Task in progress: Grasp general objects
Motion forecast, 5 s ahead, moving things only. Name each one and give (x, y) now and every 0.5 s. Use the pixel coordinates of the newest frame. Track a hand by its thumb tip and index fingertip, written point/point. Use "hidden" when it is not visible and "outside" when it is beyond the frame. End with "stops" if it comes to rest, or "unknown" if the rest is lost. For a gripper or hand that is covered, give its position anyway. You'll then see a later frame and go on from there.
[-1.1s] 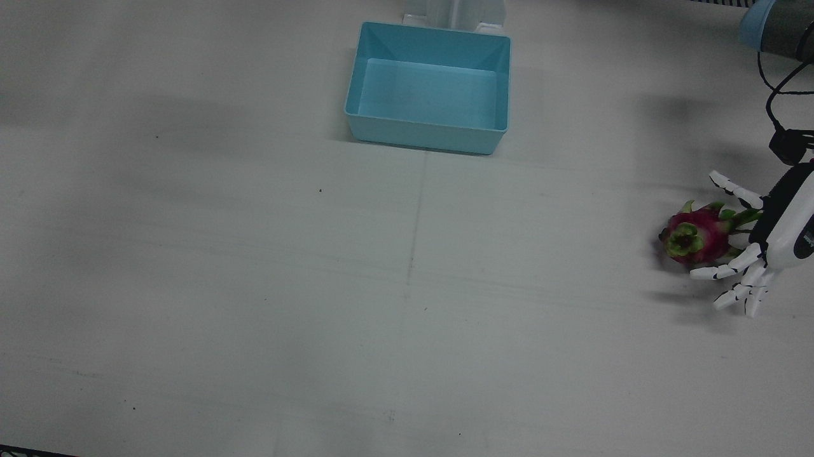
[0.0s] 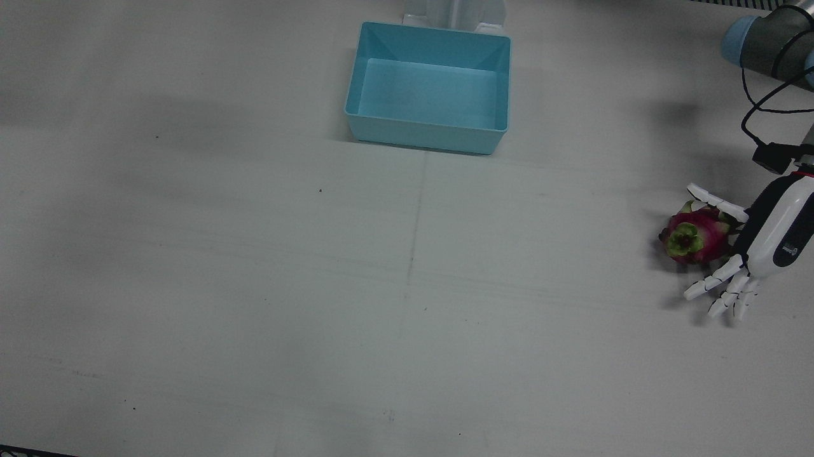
pink dragon fruit: (698, 235) (698, 235) (698, 235) (698, 235) (698, 235) (699, 224) (701, 214) (697, 198) (692, 181) (685, 162) (612, 96)
white five-fingered robot hand: (689, 187)/(686, 296) (688, 183)/(679, 289) (686, 184)/(681, 282) (684, 185)/(683, 275) (682, 187)/(686, 268) (684, 204)/(699, 258) (685, 221)/(711, 249) (688, 213)/(712, 237) (691, 201)/(709, 223) (690, 186)/(703, 208) (599, 112)/(614, 143)

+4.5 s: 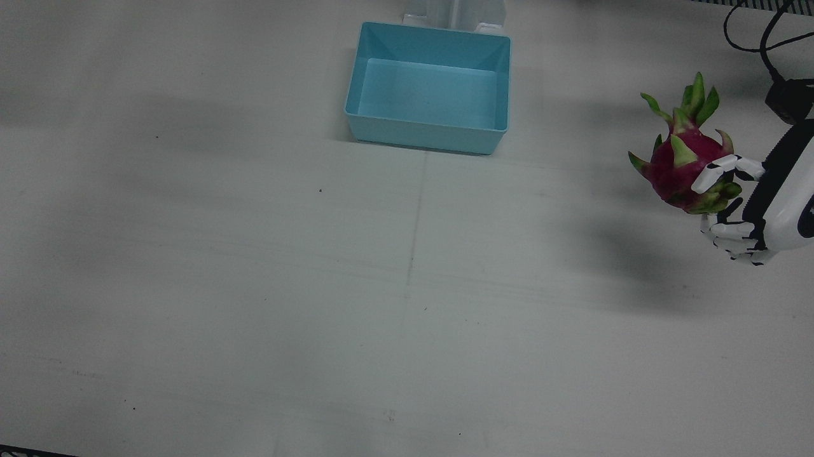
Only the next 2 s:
pink dragon fruit: (688, 165) (615, 99) (549, 44) (513, 27) (477, 11)
white five-fingered robot hand: (694, 189)/(707, 211) (603, 115)/(618, 145) (524, 53)/(539, 89) (488, 32)/(502, 67) (452, 11)/(464, 45)

